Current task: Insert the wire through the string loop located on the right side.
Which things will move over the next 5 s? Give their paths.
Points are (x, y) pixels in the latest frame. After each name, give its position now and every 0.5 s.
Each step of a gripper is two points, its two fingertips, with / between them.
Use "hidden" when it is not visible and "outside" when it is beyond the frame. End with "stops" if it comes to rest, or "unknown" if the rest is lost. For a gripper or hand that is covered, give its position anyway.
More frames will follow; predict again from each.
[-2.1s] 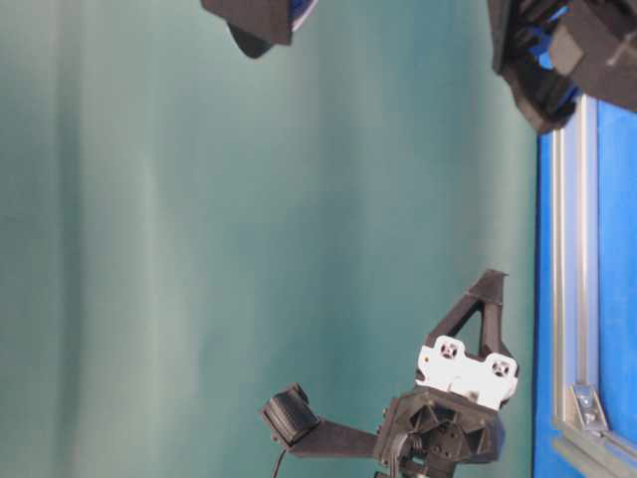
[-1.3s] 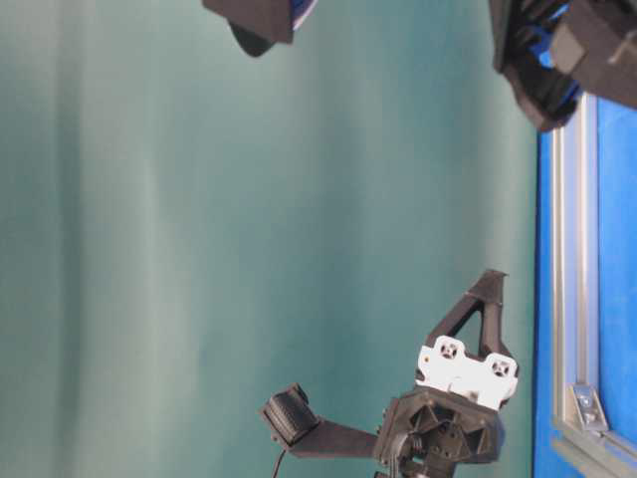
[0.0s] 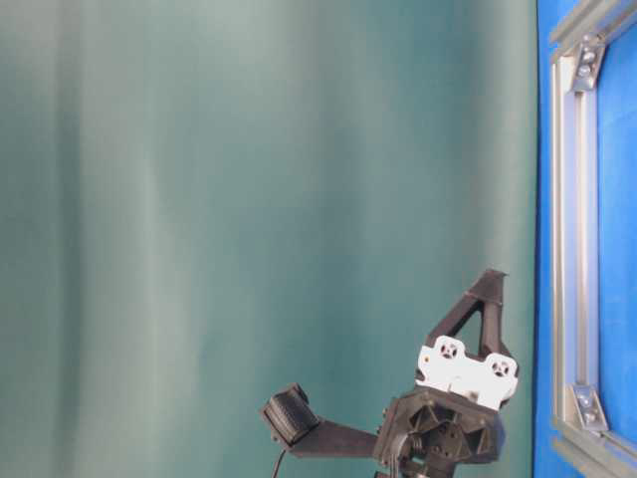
left gripper: (498, 272)/(496, 272) (498, 272)/(496, 272) (498, 272)/(496, 272) (498, 272)/(496, 272) (498, 272)/(496, 272) (498, 272)/(496, 272) (498, 272)/(496, 272) (498, 272)/(496, 272) (498, 272)/(496, 272) (496, 271)/(494, 271) (511, 277)/(508, 277)

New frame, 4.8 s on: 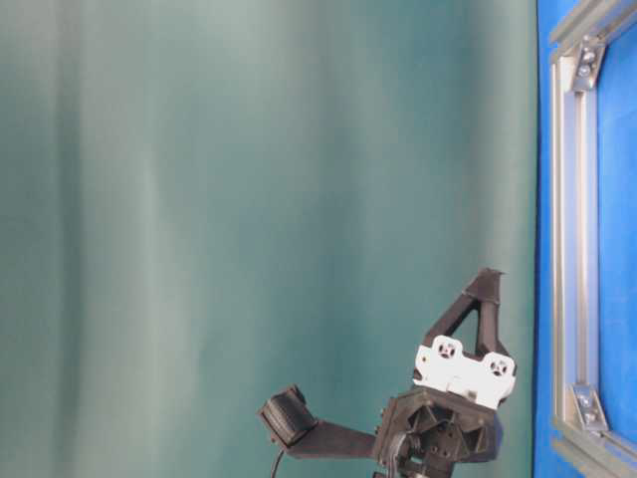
left gripper: (495, 271)/(493, 271) (533, 285)/(529, 285) (560, 284)/(555, 283) (552, 196)/(548, 195) (575, 30)/(571, 29) (597, 3)/(590, 6) (622, 0)/(612, 0) outside outside outside outside

